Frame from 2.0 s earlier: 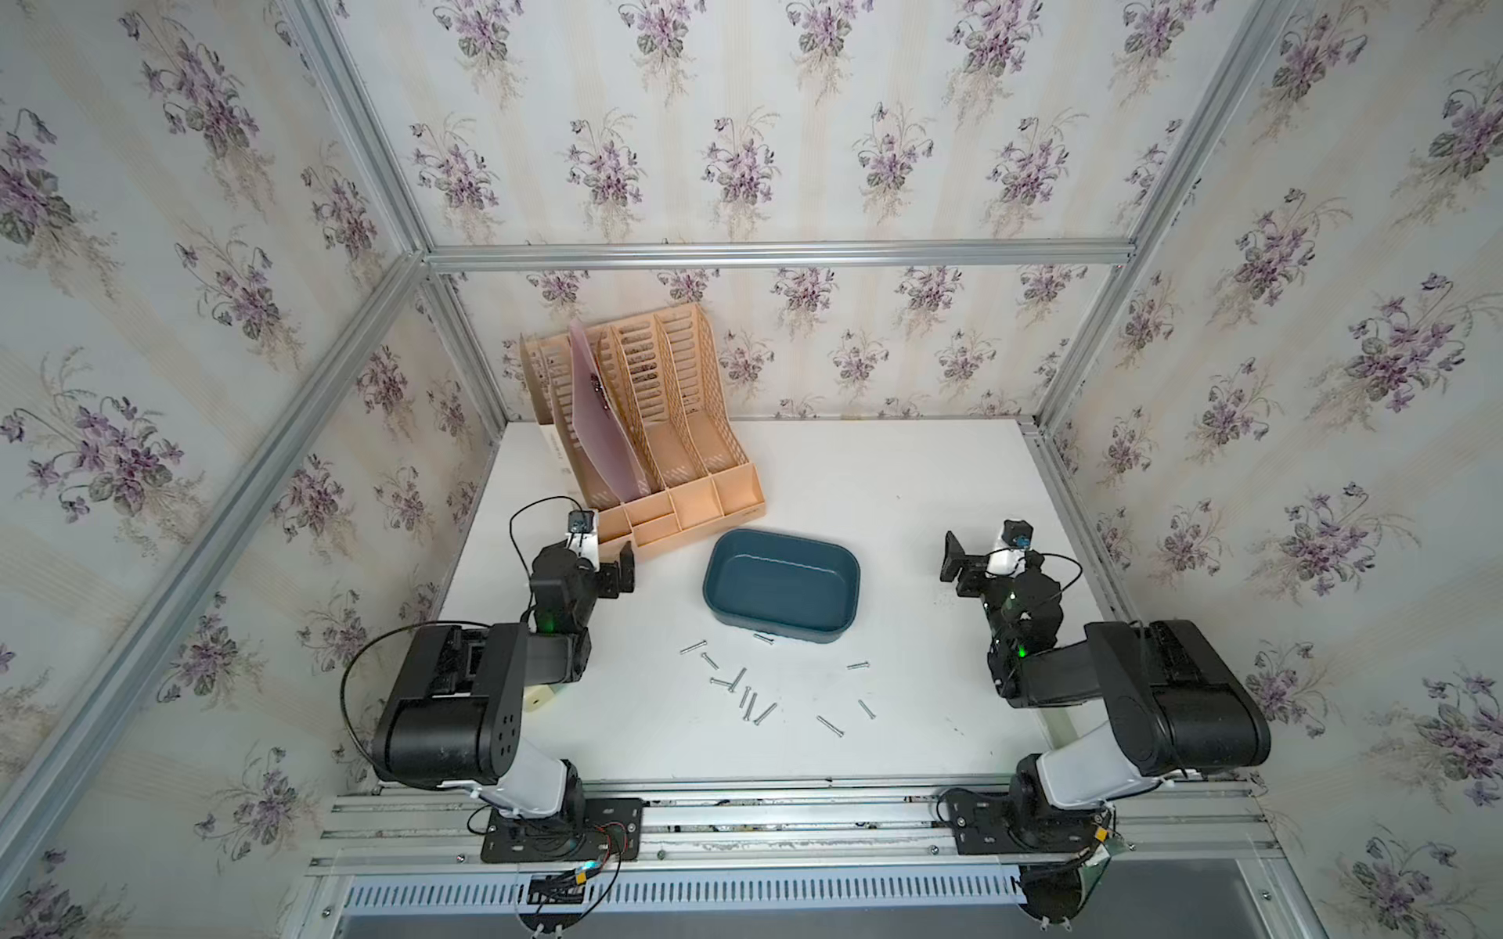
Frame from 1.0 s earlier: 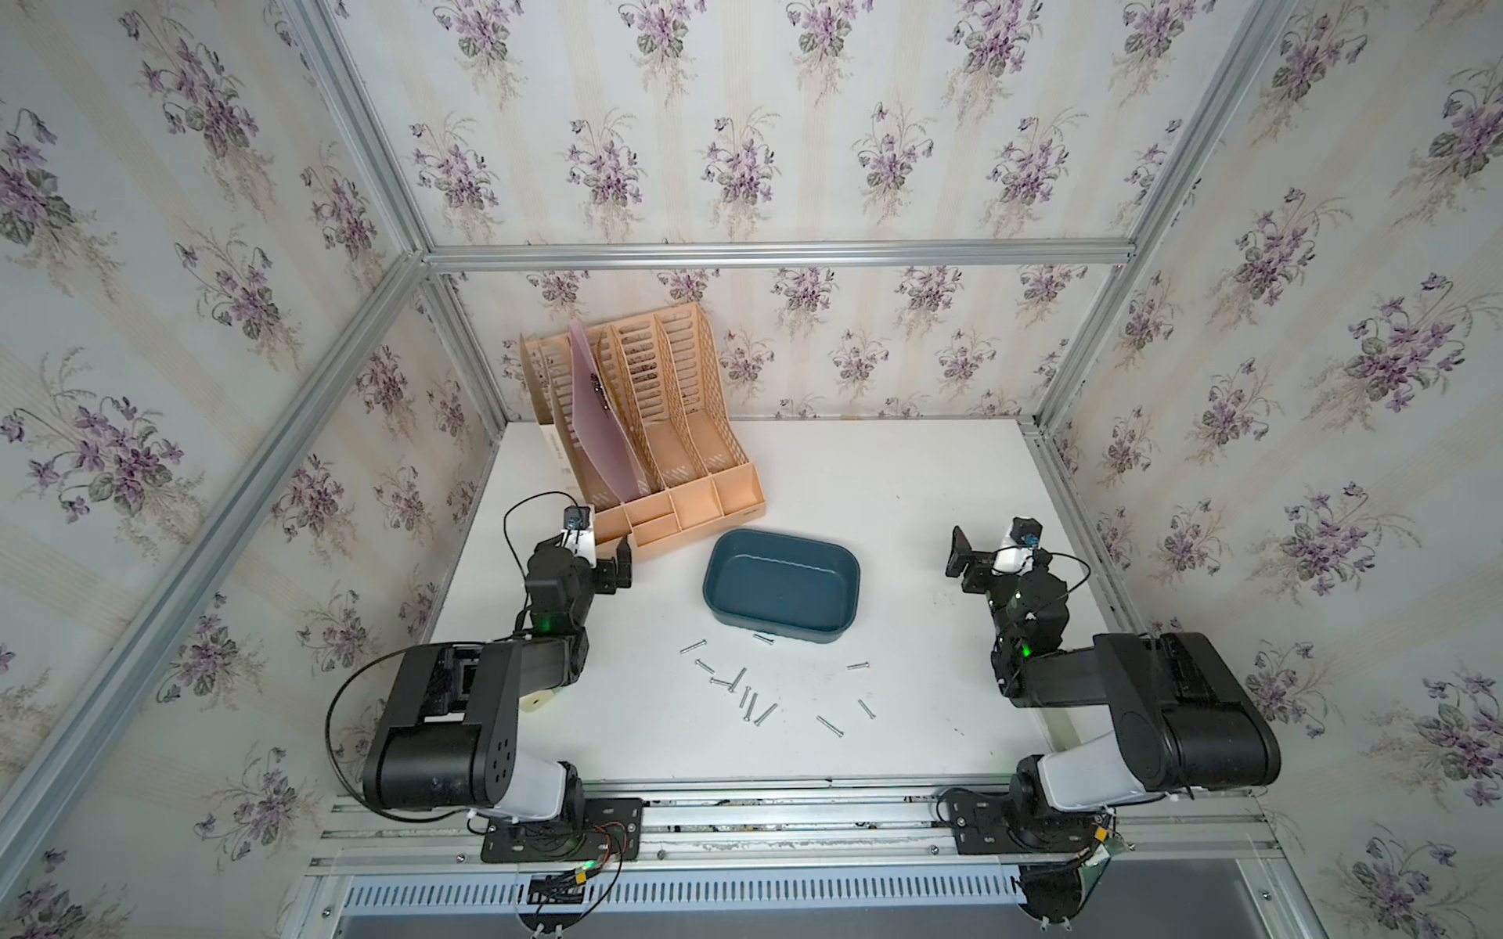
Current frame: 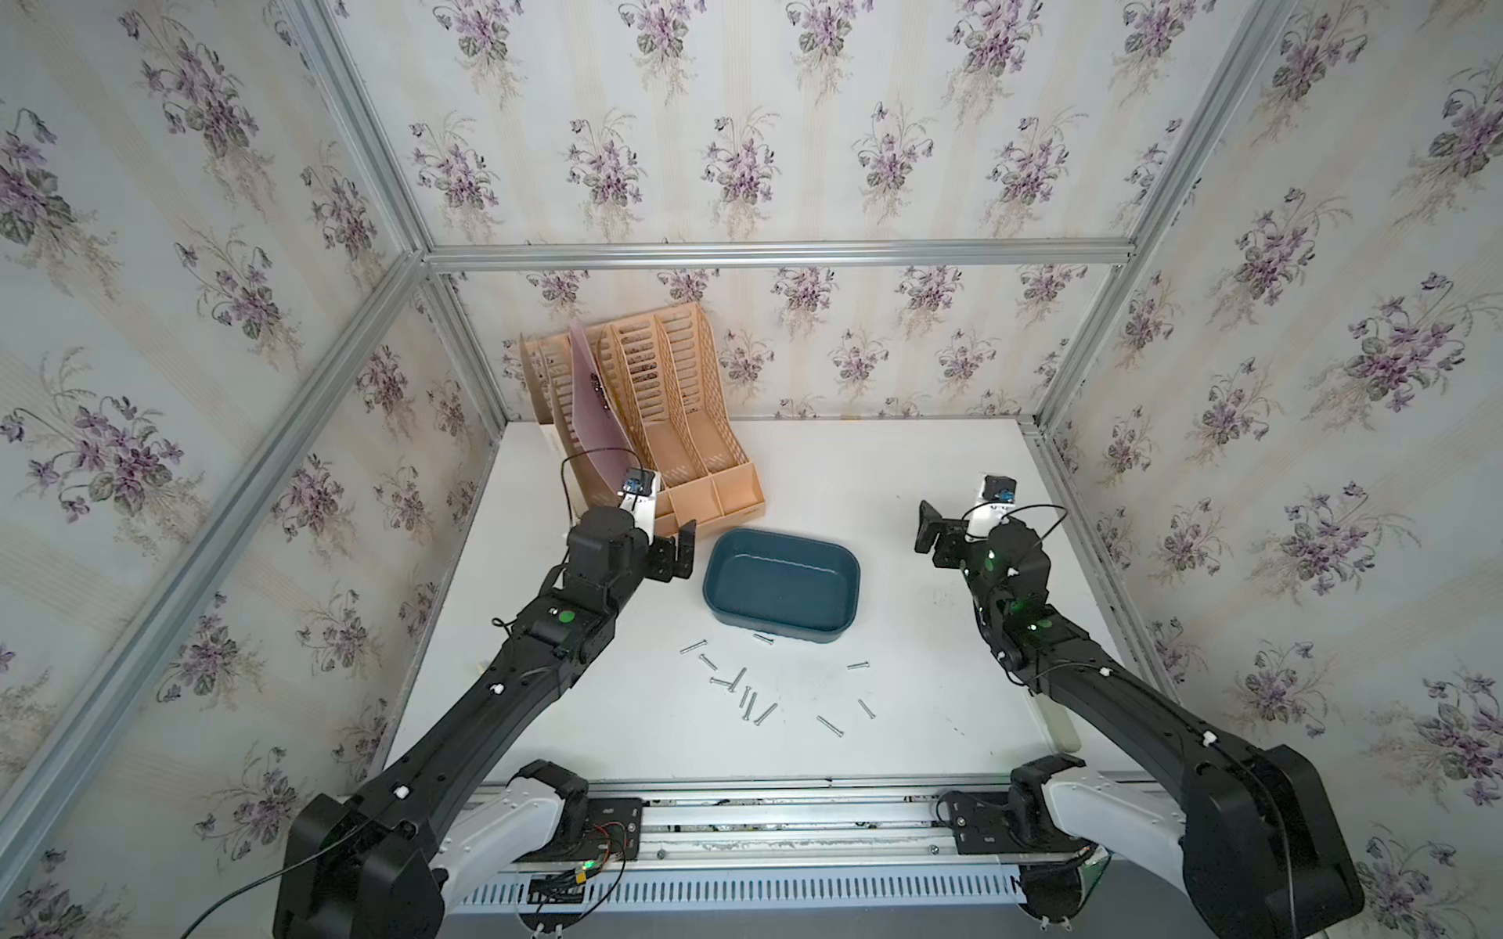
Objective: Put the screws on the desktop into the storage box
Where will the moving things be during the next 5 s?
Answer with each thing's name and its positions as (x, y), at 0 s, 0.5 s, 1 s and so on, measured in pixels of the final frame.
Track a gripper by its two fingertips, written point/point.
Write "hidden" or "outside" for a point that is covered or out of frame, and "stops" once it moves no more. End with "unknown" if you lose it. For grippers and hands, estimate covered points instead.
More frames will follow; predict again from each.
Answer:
silver screw: (867, 707) (867, 707) (867, 707) (867, 707) hidden hidden hidden hidden hidden hidden (789, 599)
robot's left gripper: (631, 510)/(692, 523) (660, 536)/(720, 556) (658, 614)/(717, 633) (662, 641)/(719, 660) (668, 646)/(723, 666) (667, 645)/(722, 665) (668, 643)/(722, 665) (673, 642)/(726, 665) (669, 639)/(723, 660) stops
robot's right gripper: (923, 504)/(983, 507) (872, 541)/(924, 536) (853, 609)/(899, 603) (863, 688)/(893, 683) (866, 705)/(887, 700) (862, 707)/(879, 702) (866, 707)/(874, 704) (868, 705)/(871, 704) (847, 652)/(850, 651) (798, 578)/(805, 576) (785, 580)/(823, 564)

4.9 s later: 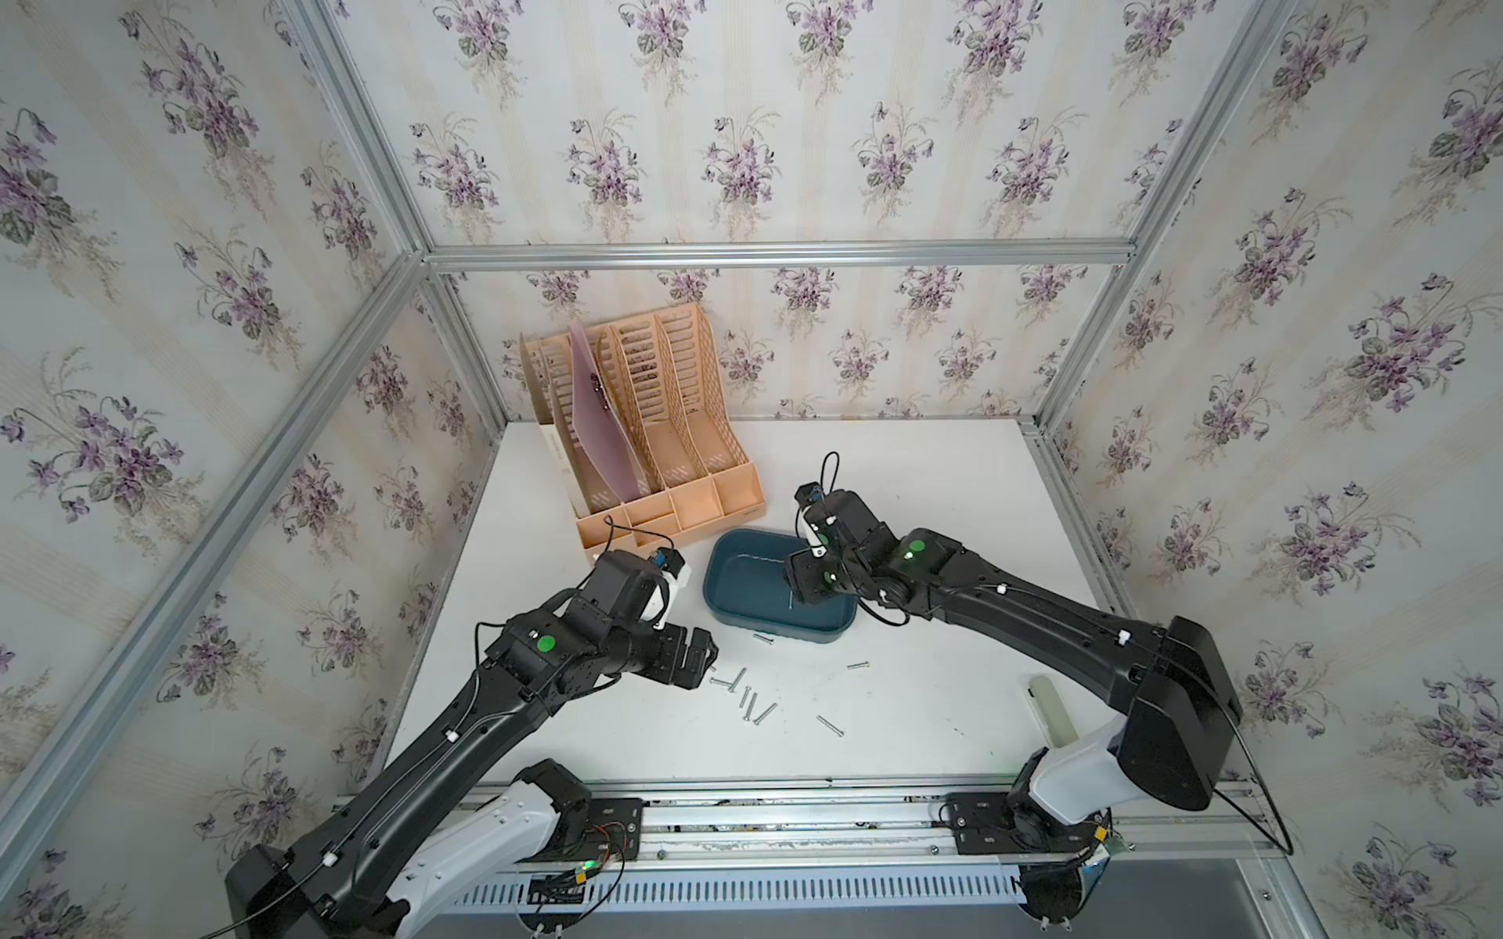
silver screw: (789, 599) (789, 599) (789, 599) (789, 599) (784, 597) (767, 595) (761, 591) (756, 584) (752, 576) (751, 575) hidden
silver screw: hidden hidden hidden hidden hidden hidden hidden (691, 665) (699, 646) (724, 607) (732, 591)
robot's left gripper: (658, 636)/(716, 653) (654, 643)/(714, 655) (660, 643)/(709, 653) (673, 641)/(710, 651) (680, 639)/(706, 646) (685, 645)/(703, 650) (691, 649)/(696, 651) (695, 655)/(699, 657) (702, 634)/(706, 635) (728, 588)/(733, 589) (722, 561)/(764, 570)
robot's right gripper: (784, 573)/(819, 560) (794, 631)/(834, 607) (806, 663)/(844, 636) (804, 669)/(843, 640) (804, 671)/(844, 642) (805, 672)/(845, 644) (807, 672)/(847, 644) (809, 673)/(849, 646) (809, 667)/(848, 639) (813, 661)/(854, 633) (817, 660)/(861, 634)

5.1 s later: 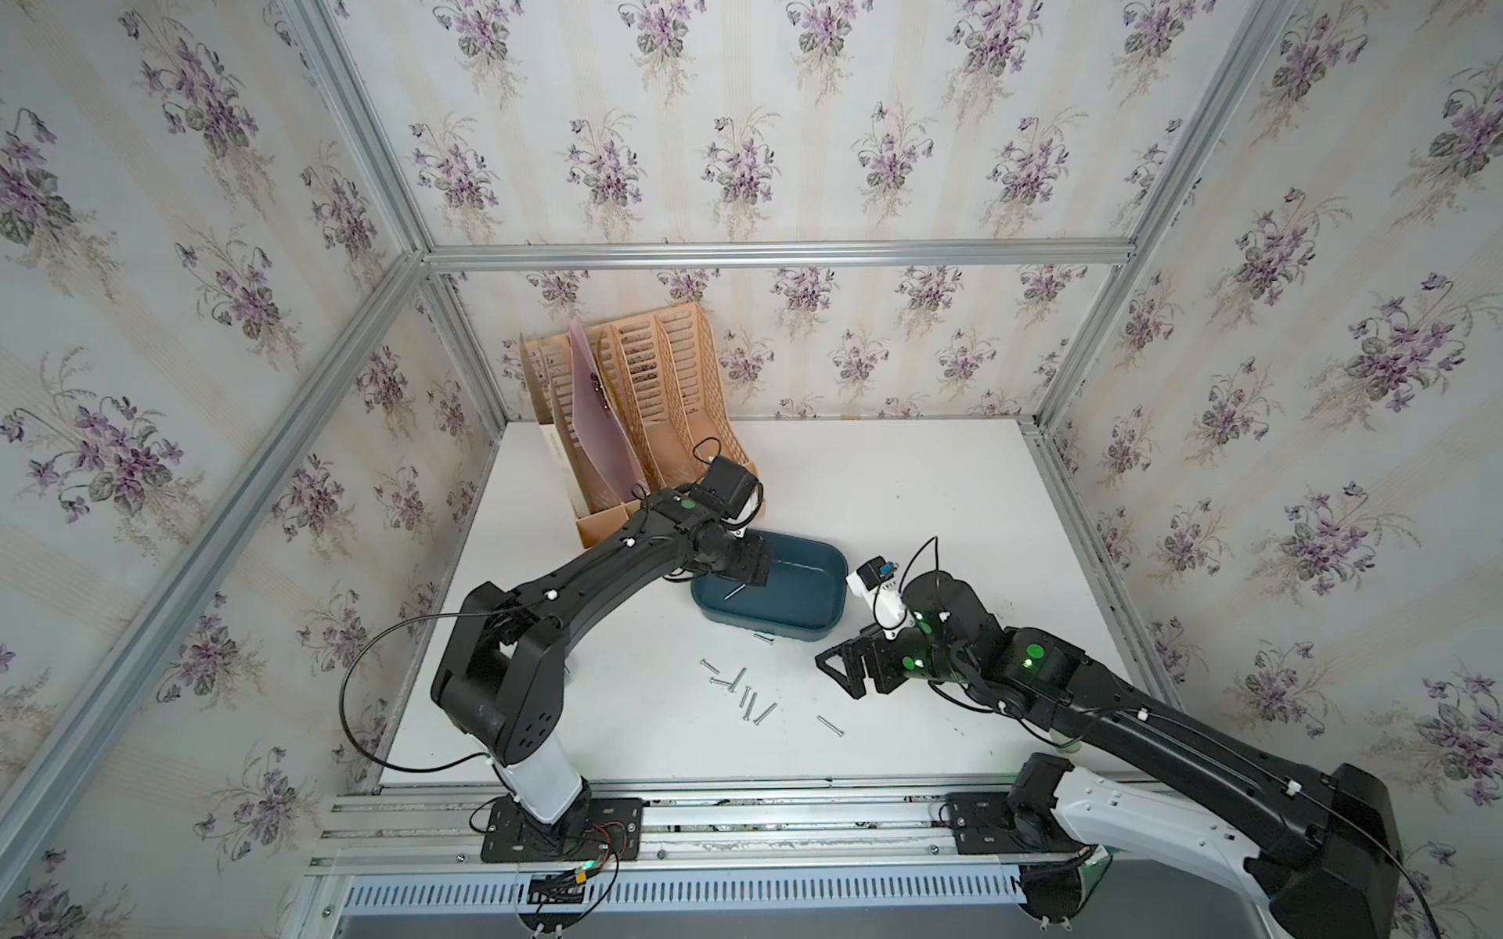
robot's left gripper: (718, 561)/(767, 571) (712, 590)/(765, 604) (692, 639)/(743, 655) (670, 654)/(723, 668) (662, 656)/(716, 669) (659, 658)/(713, 670) (655, 658)/(711, 670) (656, 658)/(711, 669) (657, 655)/(712, 664) stops
robot's right gripper: (818, 661)/(861, 635) (830, 669)/(877, 646) (839, 693)/(887, 673) (837, 707)/(870, 689) (829, 725)/(852, 708) (826, 730)/(844, 714) (827, 724)/(833, 719) (827, 722)/(830, 719) (817, 705)/(821, 703) (793, 626)/(796, 624) (776, 586)/(791, 578)

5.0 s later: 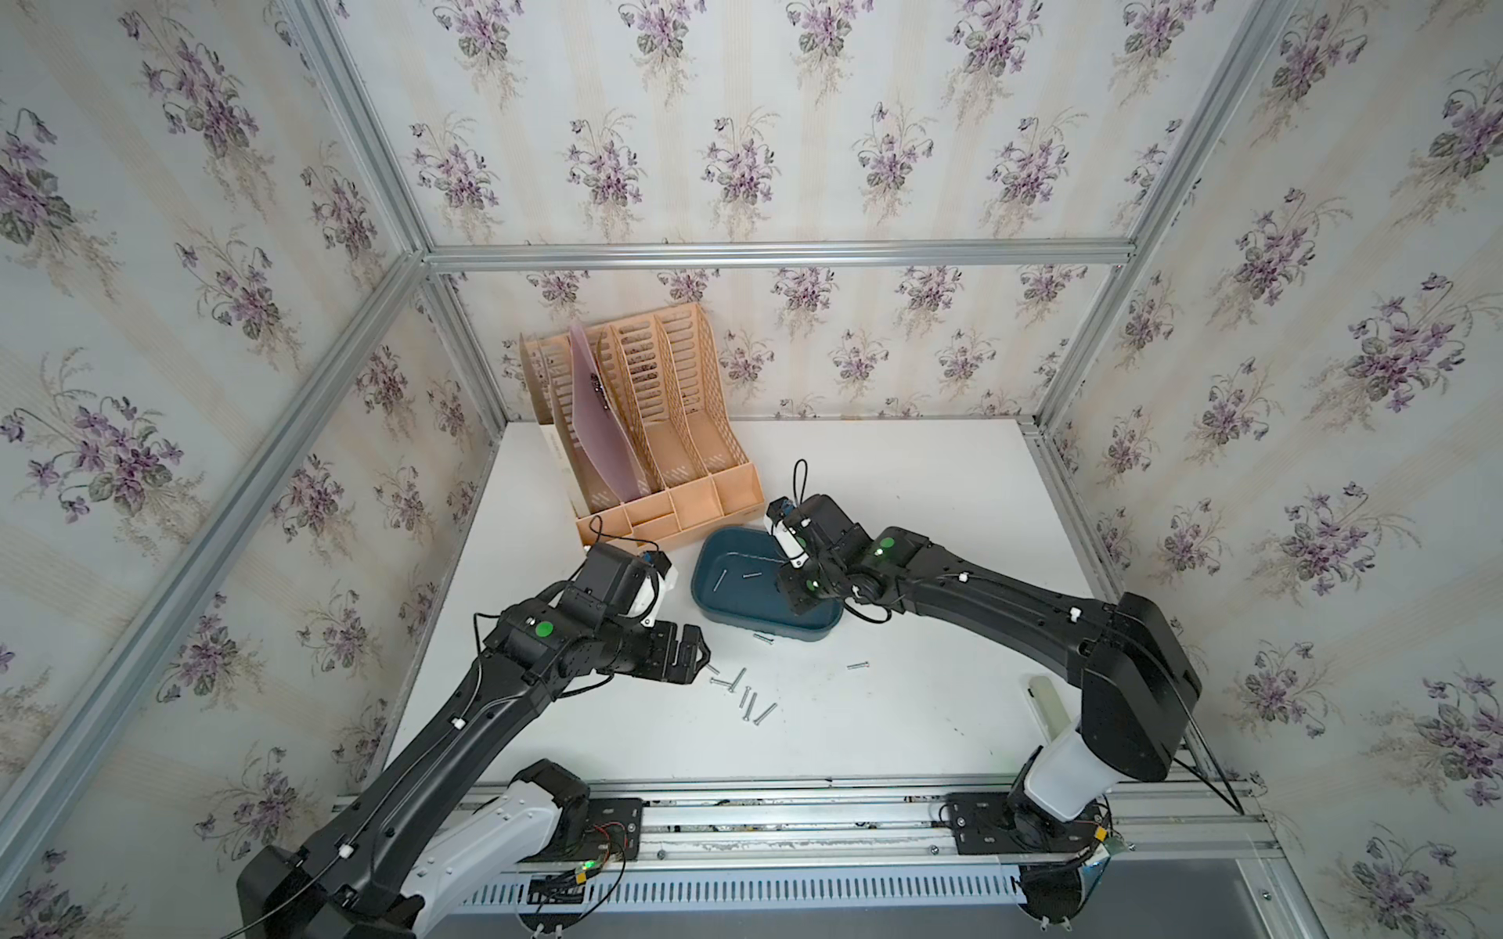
robot's left gripper: (650, 649)/(708, 657) (651, 652)/(708, 659) (675, 656)/(732, 672) (714, 673)/(763, 700) (746, 688)/(775, 706) (760, 698)/(778, 710) (763, 708)/(774, 716) (764, 714)/(767, 716) (773, 700)/(775, 702) (776, 641)/(779, 642) (779, 588)/(782, 589)
robot's right gripper: (776, 586)/(791, 578) (775, 610)/(818, 584) (804, 658)/(847, 630) (827, 672)/(872, 650) (839, 681)/(883, 662) (842, 684)/(888, 664) (843, 683)/(888, 664) (847, 680)/(894, 662) (849, 679)/(896, 661) (847, 670)/(894, 654) (841, 664)/(888, 649)

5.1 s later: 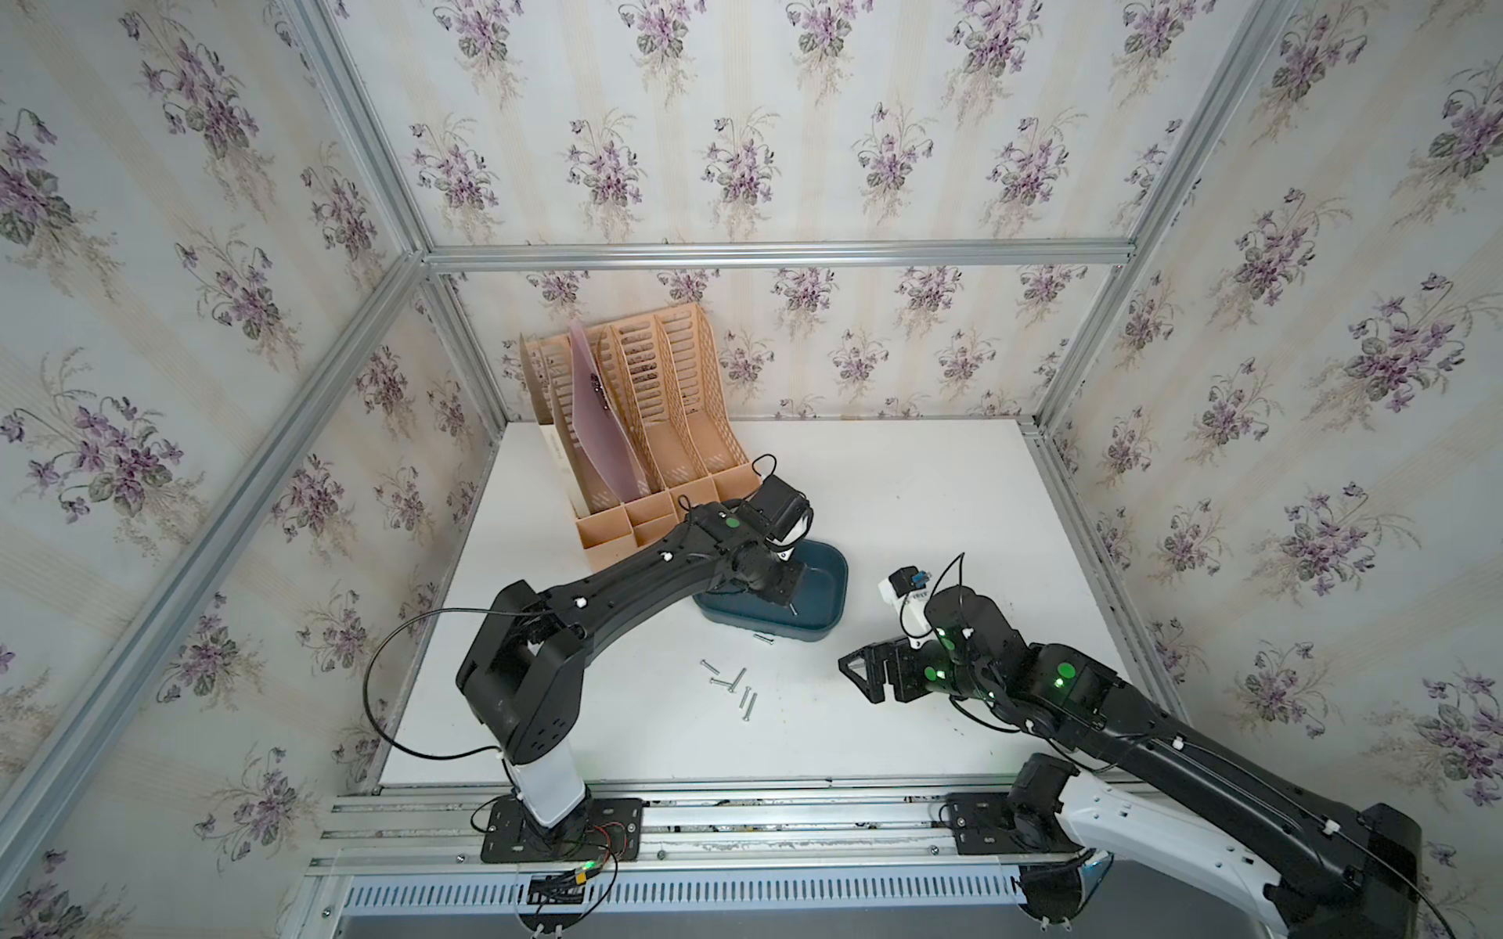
robot's left gripper: (780, 584)/(785, 587) (751, 565)/(803, 588) (701, 575)/(758, 597) (650, 615)/(710, 639) (636, 635)/(696, 654) (636, 645)/(696, 662) (638, 643)/(699, 660) (639, 644)/(699, 660) (642, 645)/(702, 660) stops
robot's right gripper: (841, 664)/(888, 649) (842, 663)/(892, 647) (852, 667)/(894, 657) (850, 668)/(885, 661) (847, 667)/(877, 659) (844, 665)/(871, 658) (849, 667)/(871, 661) (854, 667)/(873, 662) (857, 645)/(877, 640) (817, 600)/(836, 594) (789, 598)/(836, 577)

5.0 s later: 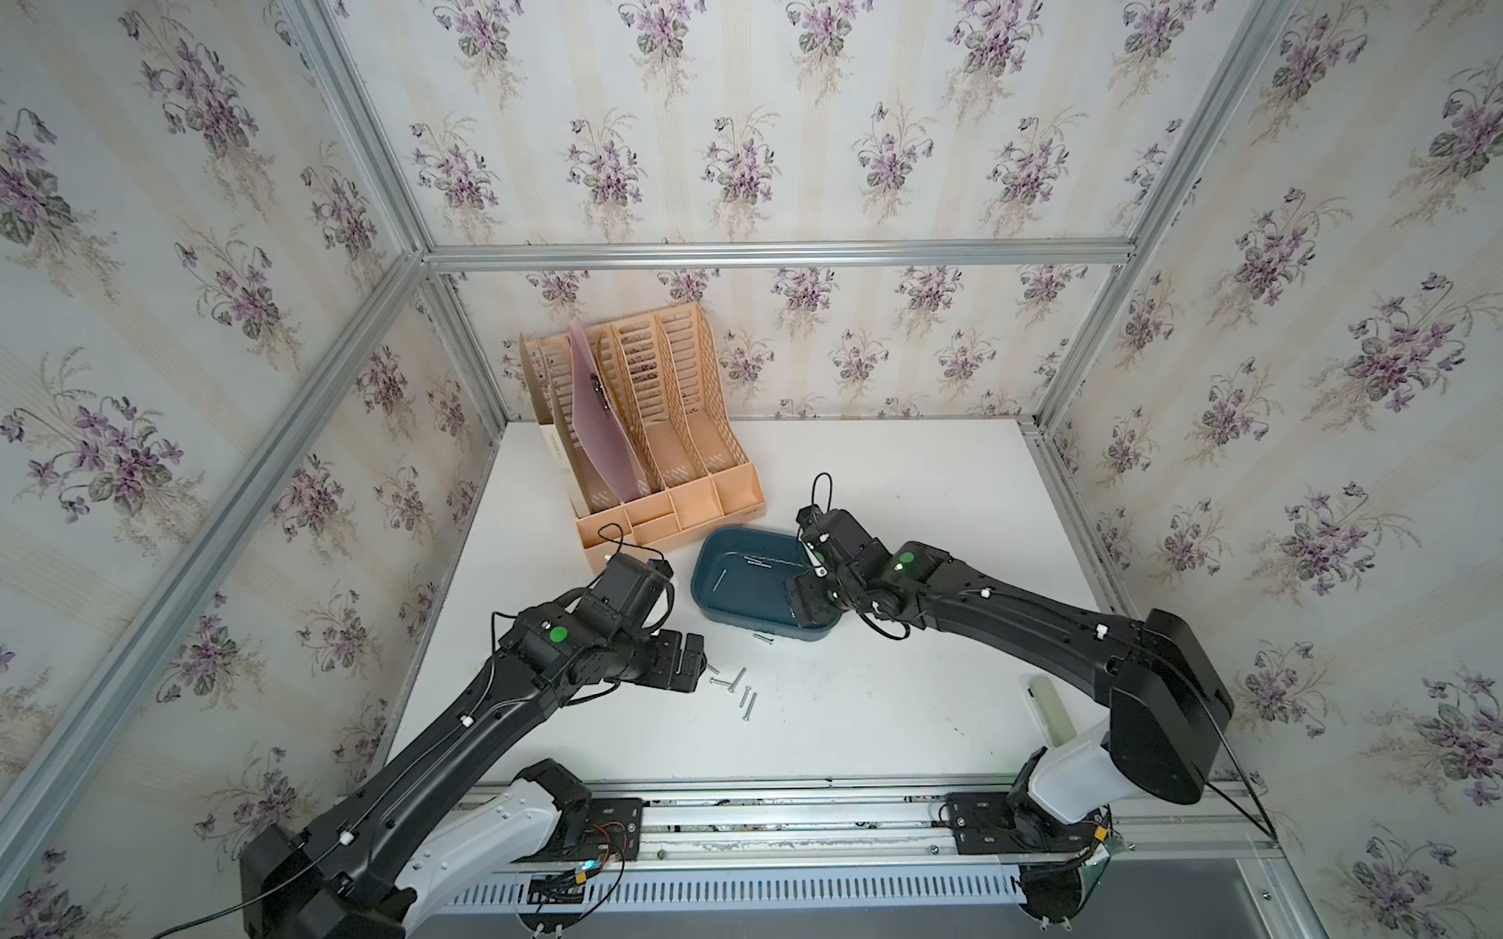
robot's left gripper: (643, 656)/(704, 665) (645, 665)/(706, 671) (663, 660)/(710, 663) (678, 666)/(710, 666) (687, 666)/(708, 663) (696, 664)/(714, 660) (699, 667)/(711, 665) (700, 668)/(708, 666) (692, 667)/(699, 666) (698, 631)/(705, 630) (716, 586)/(727, 584)
robot's right gripper: (789, 598)/(836, 577) (798, 635)/(843, 602) (811, 660)/(853, 624) stops

